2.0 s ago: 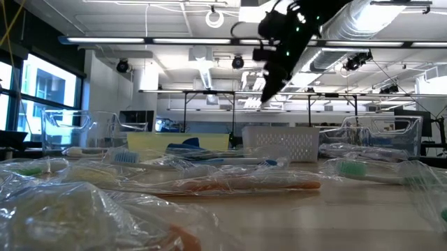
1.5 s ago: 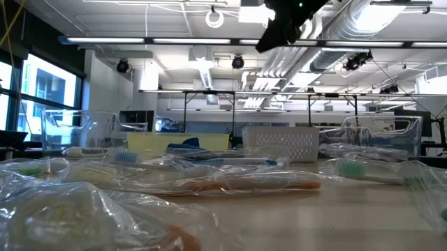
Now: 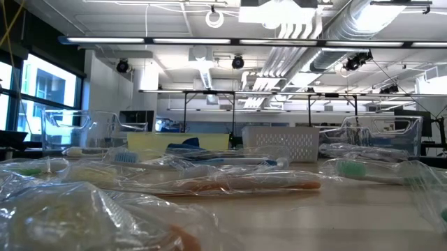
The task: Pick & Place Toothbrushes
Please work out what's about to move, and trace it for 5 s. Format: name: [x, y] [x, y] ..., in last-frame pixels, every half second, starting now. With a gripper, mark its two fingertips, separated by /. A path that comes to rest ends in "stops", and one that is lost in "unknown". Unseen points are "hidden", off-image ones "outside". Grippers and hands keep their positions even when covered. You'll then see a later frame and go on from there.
robot's left gripper: outside outside outside outside [134, 10]/outside [58, 57]/[58, 42] [61, 75]/[66, 61] [17, 120]/[22, 116] [19, 145]/[25, 143] [56, 145]/[67, 143] [52, 150]/[64, 147]

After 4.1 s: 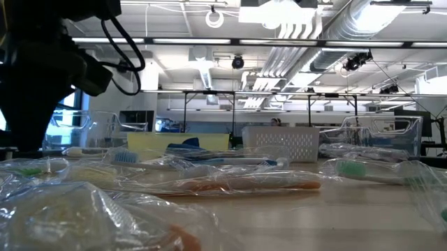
wrapped blue toothbrush: [22, 166] [22, 166] [22, 166] [22, 166] [22, 166] [21, 166] [34, 157] [97, 111] [159, 77] [180, 90] [182, 117]
robot's left gripper: [26, 146]/[33, 144] [57, 146]/[69, 145] [49, 150]/[60, 148] [50, 167]/[63, 164] [45, 172]/[57, 172] [48, 171]/[50, 172] [62, 163]/[63, 163] [145, 109]/[145, 108] [214, 39]/[214, 39] [209, 72]/[210, 72] [211, 100]/[212, 100]

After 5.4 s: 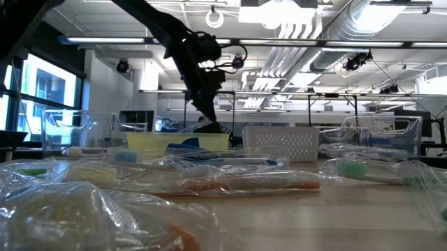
robot's left gripper: [212, 120]/[212, 120] [210, 125]/[212, 125] [209, 124]/[213, 125] [209, 125]/[212, 125] [216, 117]/[219, 118] [229, 58]/[231, 59] [201, 8]/[200, 7] outside outside outside [79, 35]/[76, 12]

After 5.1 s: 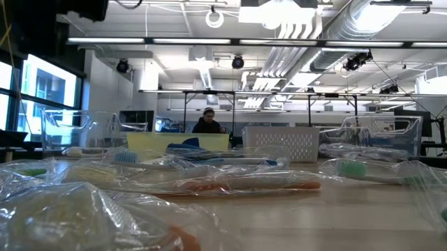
wrapped green toothbrush: [24, 172] [24, 172] [24, 172] [24, 172] [23, 172] [22, 171] [22, 169] [22, 169] [54, 116] [133, 71] hidden
robot's left gripper: [56, 51]/[55, 31] outside outside outside outside outside outside outside [46, 114]/[46, 114] [192, 33]/[192, 32] outside

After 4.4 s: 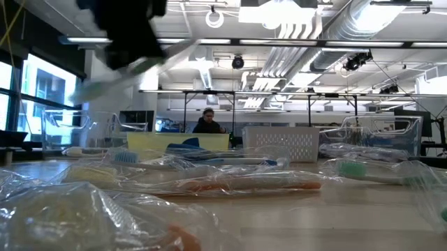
wrapped green toothbrush: [133, 71] hidden hidden [251, 3] [247, 2] [247, 2] [248, 2] [253, 1] [266, 6] [268, 29] [270, 52]
robot's left gripper: [162, 58]/[162, 57] outside outside outside outside outside outside outside outside outside outside
robot's right gripper: outside outside outside outside outside outside outside outside outside outside [268, 2]/[268, 3]

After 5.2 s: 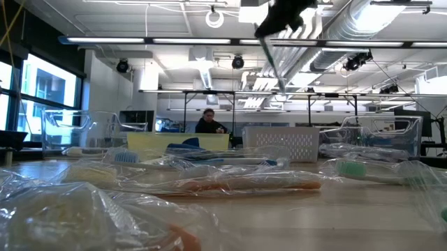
robot's right gripper: [260, 33]/[260, 34] [254, 93]/[255, 93] [261, 114]/[263, 113] [257, 78]/[262, 76] [269, 17]/[269, 17] outside outside outside outside outside outside

